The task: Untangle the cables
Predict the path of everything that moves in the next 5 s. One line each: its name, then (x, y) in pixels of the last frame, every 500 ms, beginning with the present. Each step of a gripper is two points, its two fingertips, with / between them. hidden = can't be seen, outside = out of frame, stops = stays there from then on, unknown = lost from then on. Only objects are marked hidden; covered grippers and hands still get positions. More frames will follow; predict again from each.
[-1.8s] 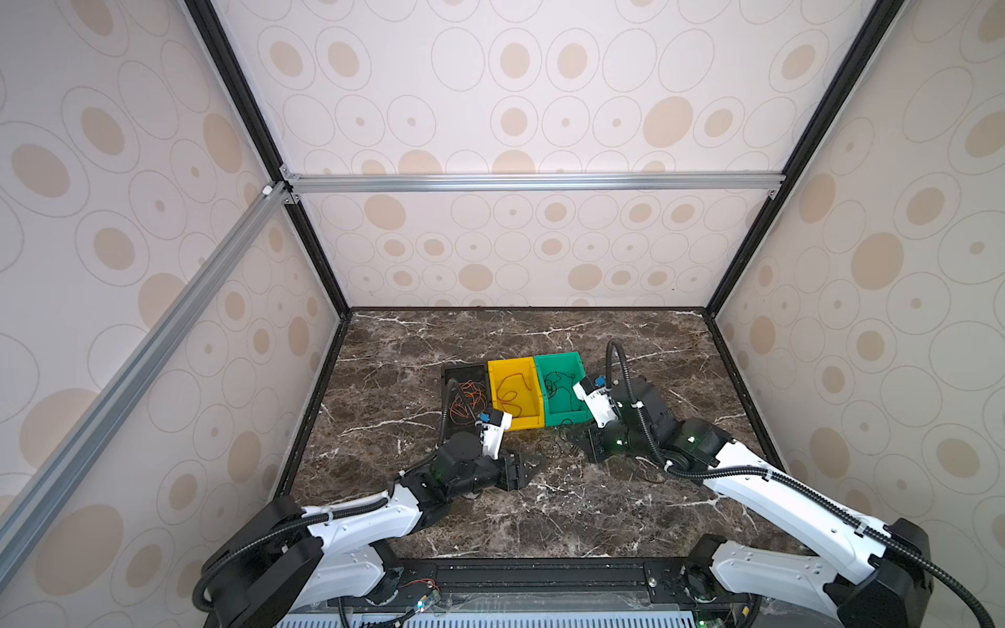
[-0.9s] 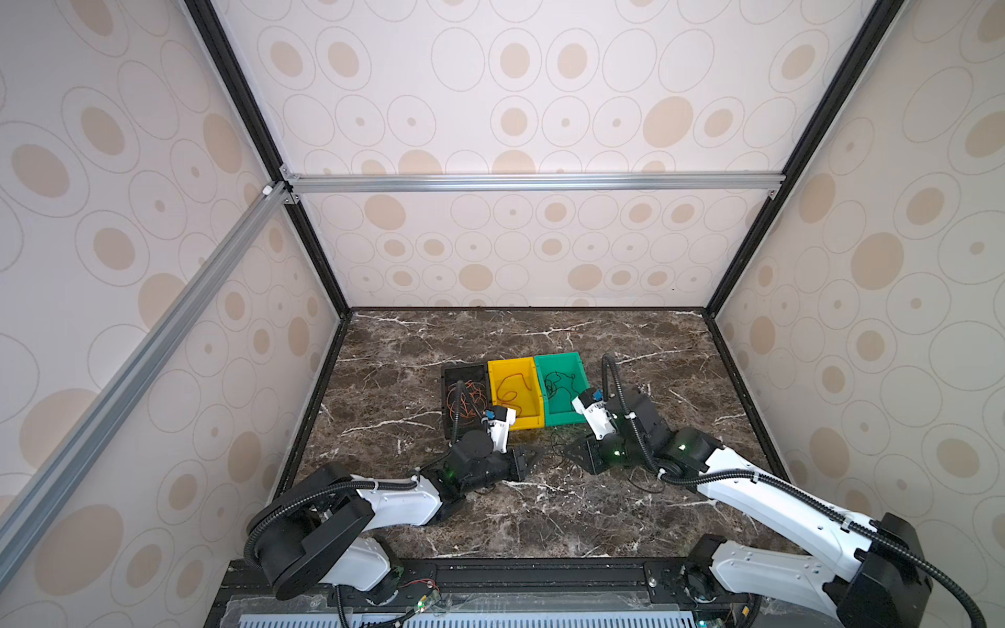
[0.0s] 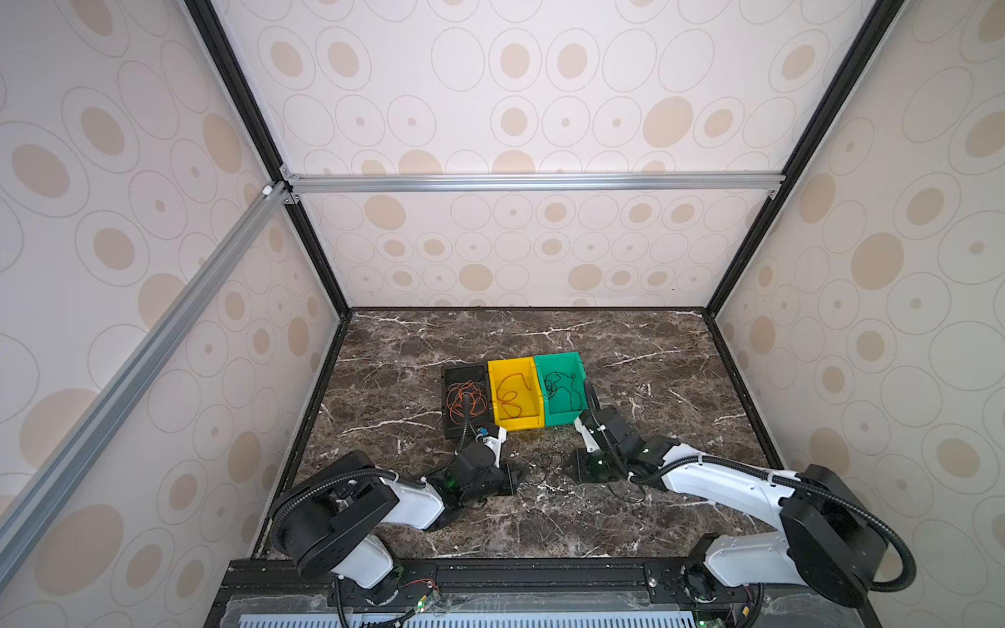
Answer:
black cable: (537, 469) (537, 469) (537, 469) (536, 470) (533, 470) (522, 468) (511, 455) (545, 419) (572, 389) (567, 387) (561, 392)
black cable: (556, 468) (556, 468) (556, 468) (559, 467) (573, 462) (601, 453) (639, 436) (631, 401) (619, 370) (599, 367) (582, 376)
robot's left gripper: (526, 471)/(528, 471) (525, 473)/(526, 473) (524, 473)/(525, 473) (525, 472)/(526, 472) (525, 472)/(526, 472) (512, 461)/(513, 461) (491, 455)/(492, 455) (524, 413)/(525, 413) (565, 377)/(566, 377) (555, 376)/(565, 376) (534, 354)/(549, 353)
robot's right gripper: (564, 469)/(574, 470) (558, 469)/(567, 470) (566, 463)/(572, 464) (561, 470)/(568, 471) (564, 468)/(565, 468) (626, 439)/(627, 440) (667, 431)/(669, 431) (649, 395)/(650, 396) (630, 364)/(631, 365) (609, 364)/(610, 364) (578, 359)/(579, 359)

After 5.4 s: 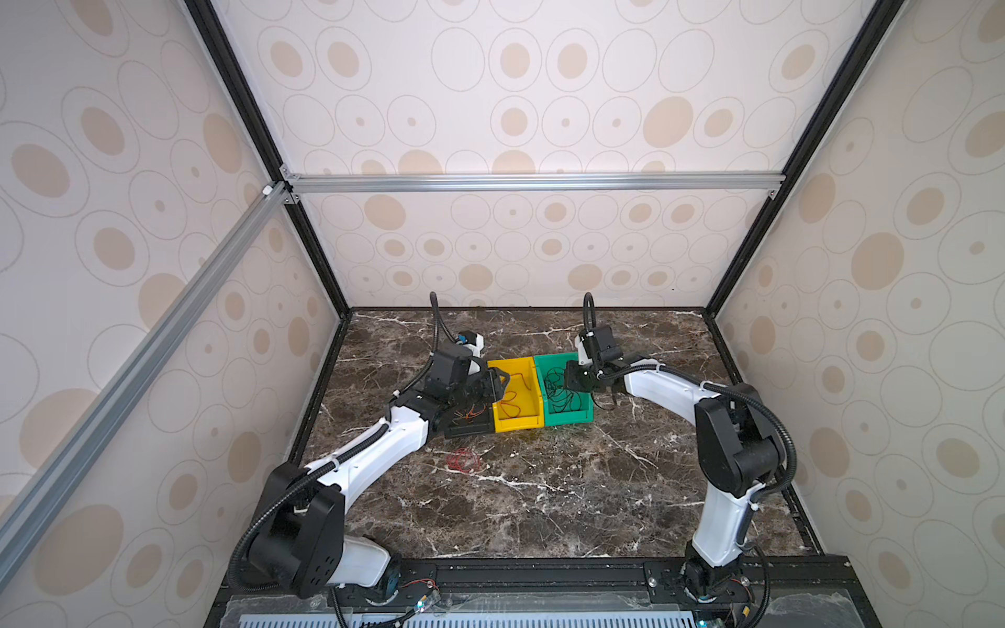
red cable: (458, 462) (458, 462) (465, 463) (488, 465) (510, 467) (533, 467) (539, 460) (543, 451) (543, 448) (534, 454) (531, 456)
robot's left gripper: (491, 378)/(508, 377) (463, 413)/(484, 410) (443, 457)/(464, 452) (457, 460)/(461, 459) (497, 456)/(498, 456) (529, 457)/(530, 458) (533, 452)/(535, 453) (523, 445)/(524, 446) stops
robot's right gripper: (566, 381)/(567, 381) (569, 369)/(583, 371) (574, 390)/(589, 392) (570, 411)/(585, 412) (558, 416)/(573, 417) (552, 438)/(567, 440) (543, 461)/(551, 464) (566, 453)/(567, 453) (570, 452)/(573, 453) (563, 452)/(576, 453) (525, 452)/(535, 451)

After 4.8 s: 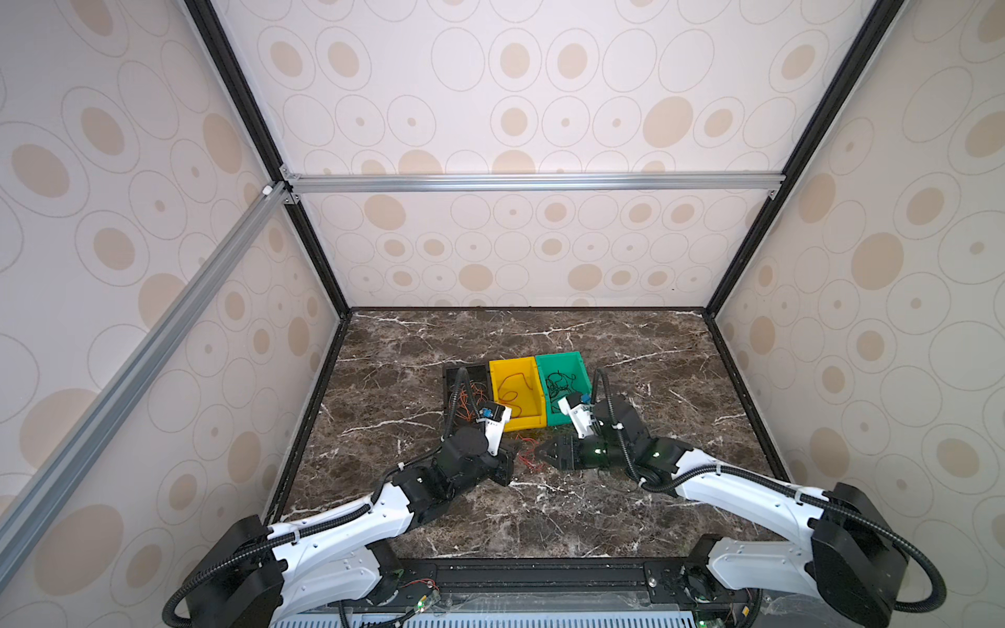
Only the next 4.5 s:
red cable: (529, 457) (534, 455) (535, 454) (530, 436) (519, 401) stops
robot's left gripper: (519, 443)/(520, 443) (519, 440)/(520, 441) (515, 442)/(516, 442) (519, 423)/(520, 423) (519, 368)/(520, 368) (517, 370)/(519, 371) (498, 359)/(520, 364) (392, 389)/(431, 382) (359, 421)/(400, 409) (366, 398)/(408, 390)
robot's right gripper: (535, 452)/(547, 452) (540, 449)/(542, 449) (555, 436)/(559, 436) (554, 416)/(560, 415) (582, 400)/(590, 399) (596, 413)/(606, 413) (604, 412)/(618, 412) (649, 394)/(692, 402) (666, 402)/(709, 412) (646, 399)/(685, 404)

